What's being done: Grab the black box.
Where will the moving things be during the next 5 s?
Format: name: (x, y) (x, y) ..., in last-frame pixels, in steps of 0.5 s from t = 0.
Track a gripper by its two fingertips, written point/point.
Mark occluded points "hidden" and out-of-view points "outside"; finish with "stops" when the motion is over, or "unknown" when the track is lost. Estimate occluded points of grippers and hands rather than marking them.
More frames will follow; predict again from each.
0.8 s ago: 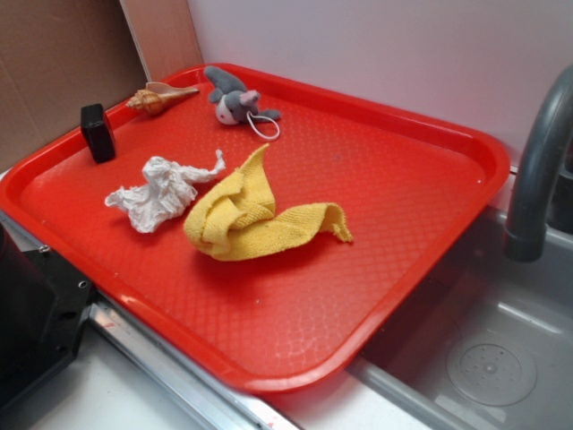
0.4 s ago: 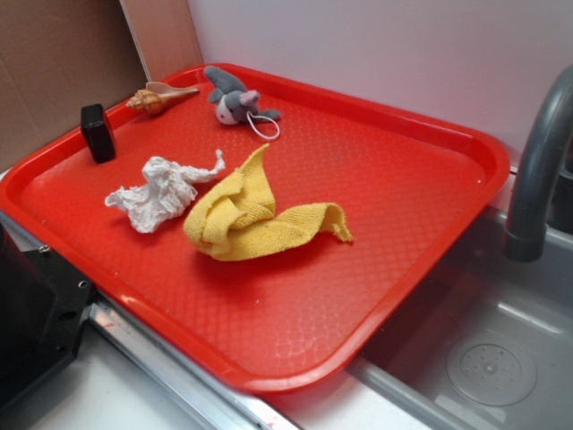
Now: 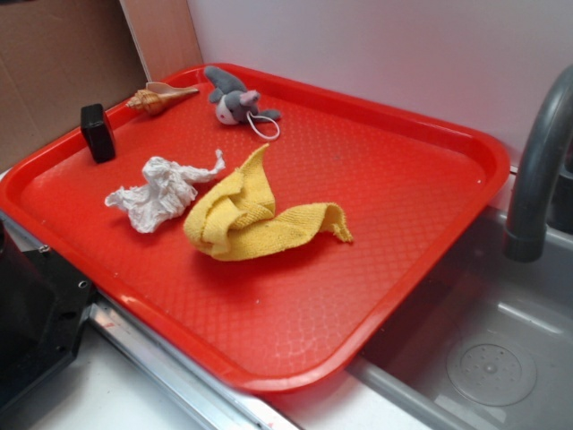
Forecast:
black box: (98, 133) (98, 133) (98, 133) (98, 133) (98, 133) (98, 133) (98, 133) (98, 133) (102, 132) (110, 130) (119, 128)
robot's right gripper: outside (10, 24)/(70, 16) (10, 25)/(71, 16) (74, 81)/(140, 64) (91, 98)/(151, 85) (99, 88)/(157, 76) (80, 97)/(139, 88) (78, 103)/(137, 94) (90, 122)/(149, 115) (115, 148)/(161, 146) (116, 148)/(161, 146)

